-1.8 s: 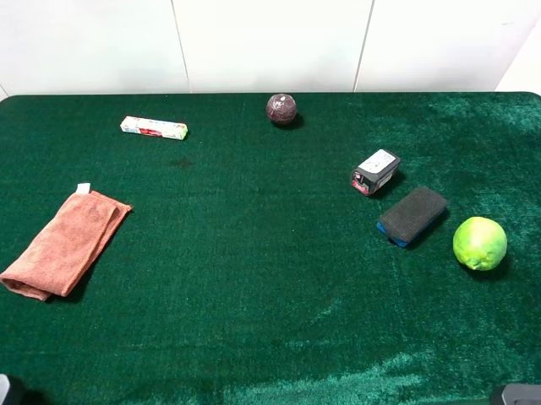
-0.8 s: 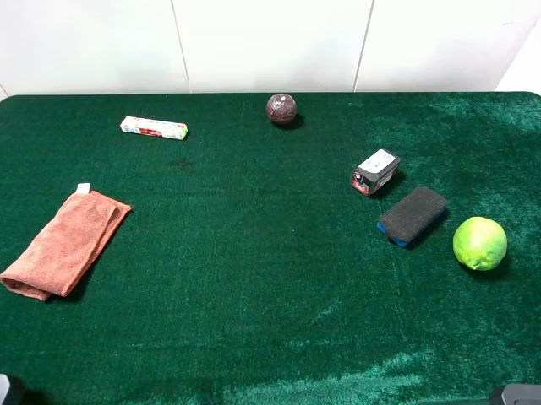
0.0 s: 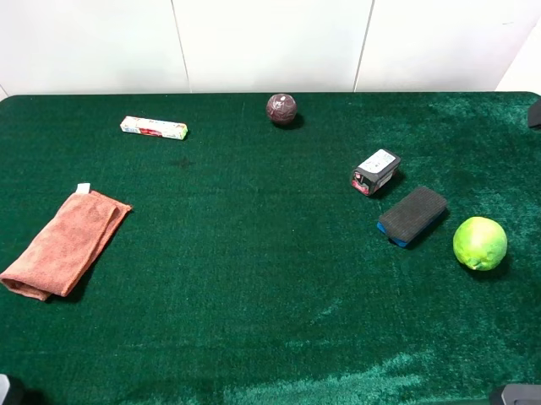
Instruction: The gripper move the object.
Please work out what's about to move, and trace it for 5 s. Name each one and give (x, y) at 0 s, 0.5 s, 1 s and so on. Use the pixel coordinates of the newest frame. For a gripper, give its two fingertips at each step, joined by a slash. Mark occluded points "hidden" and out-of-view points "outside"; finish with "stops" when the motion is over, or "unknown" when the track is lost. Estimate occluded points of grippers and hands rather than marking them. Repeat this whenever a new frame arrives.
black robot gripper: (529, 127)/(539, 147) (513, 151)/(539, 171) (495, 179)/(539, 198) (473, 205)/(538, 225) (456, 218)/(531, 237) (451, 226)/(525, 245) (445, 235)/(519, 253) (443, 243)/(516, 260) (445, 250)/(513, 263) (451, 251)/(508, 262) (455, 247)/(509, 258)

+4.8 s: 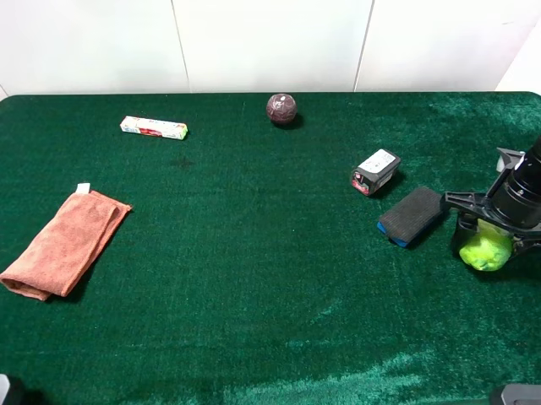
green citrus fruit: (485, 244) (491, 235) (510, 218) (519, 192) (496, 155) (448, 115) (358, 94) (275, 85) (218, 84) (182, 101) (169, 124)
black robot gripper: (453, 251)/(506, 262) (458, 241)/(512, 252) (474, 224)/(531, 235) (482, 199)/(539, 210) (458, 165)/(522, 174) (410, 130)/(475, 133) (326, 112)/(382, 111) (246, 102)/(295, 99) (192, 97)/(237, 93) (156, 108)/(200, 105) (145, 130)/(187, 125)

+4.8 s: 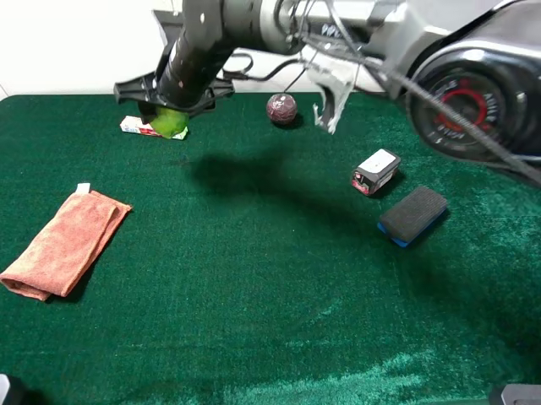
green citrus fruit: (169, 117) (168, 135) (171, 147) (174, 155) (169, 150) stops
black robot gripper: (145, 123)/(187, 119) (146, 140)/(186, 135) (149, 153)/(189, 147) (152, 161)/(192, 155) (146, 163)/(196, 156) (142, 159)/(197, 152) (142, 143)/(200, 134) (164, 113)/(229, 101) (197, 75)/(270, 58) (259, 59)/(340, 34) outside

